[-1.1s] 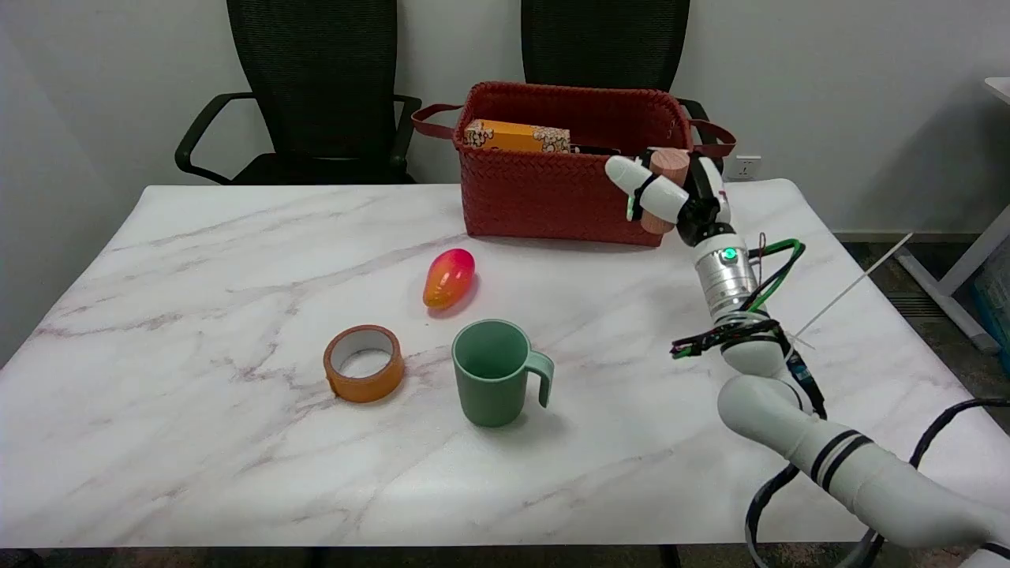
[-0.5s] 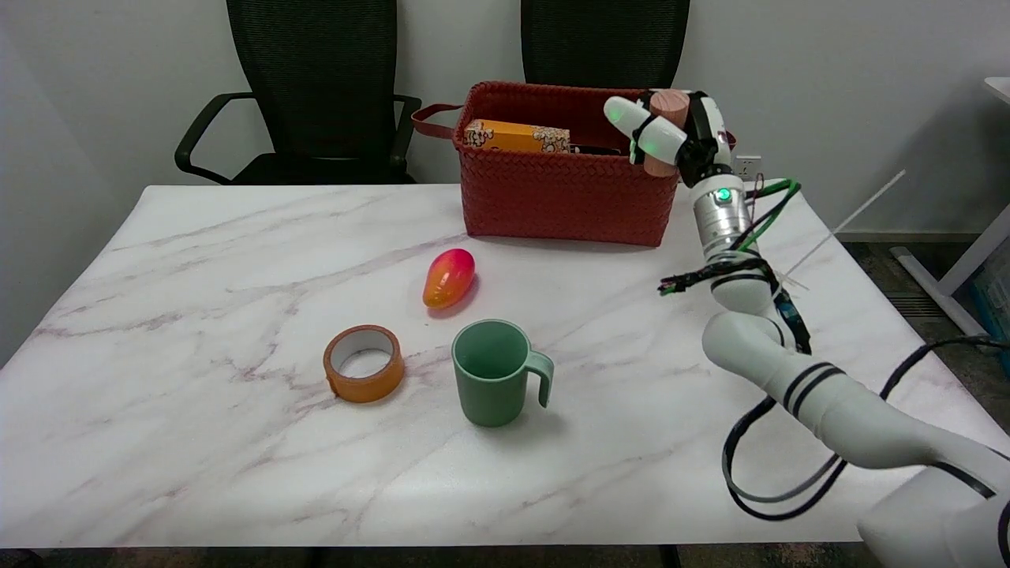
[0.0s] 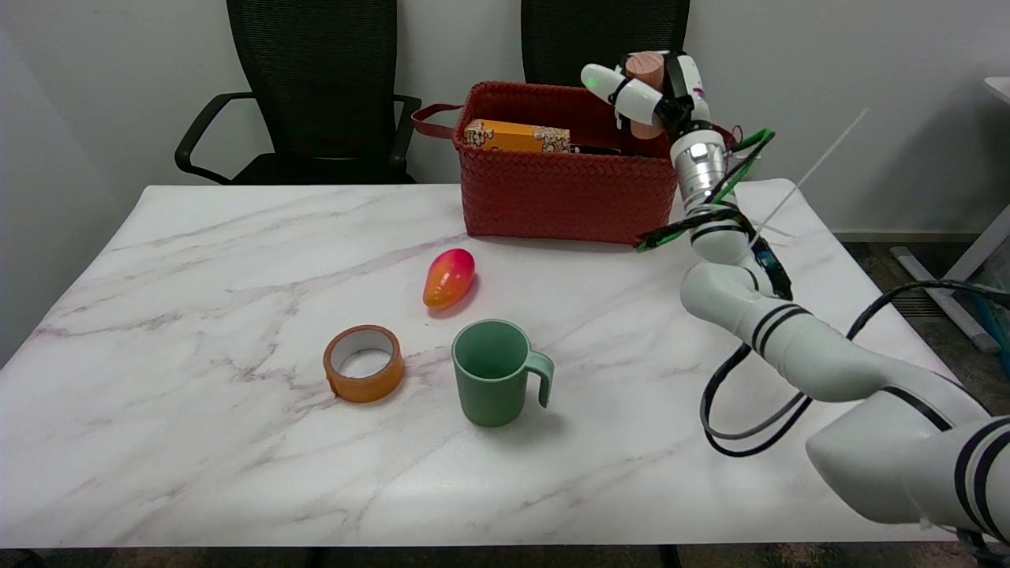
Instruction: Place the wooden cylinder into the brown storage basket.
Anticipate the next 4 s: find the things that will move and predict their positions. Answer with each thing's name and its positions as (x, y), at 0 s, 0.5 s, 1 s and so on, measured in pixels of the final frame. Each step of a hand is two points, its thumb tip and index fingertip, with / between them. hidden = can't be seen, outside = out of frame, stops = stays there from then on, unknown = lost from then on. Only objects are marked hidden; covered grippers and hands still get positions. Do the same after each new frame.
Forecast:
wooden cylinder: (645, 95) (620, 84) (620, 89) (619, 94) (619, 98) hidden hidden hidden hidden
five-fingered robot hand: (587, 73)/(622, 63) (559, 68)/(593, 62) (564, 79)/(599, 65) (570, 89)/(605, 69) (575, 98)/(613, 68) (578, 98)/(628, 49) (599, 94)/(642, 49) (669, 90)/(713, 40) (738, 85)/(784, 30)

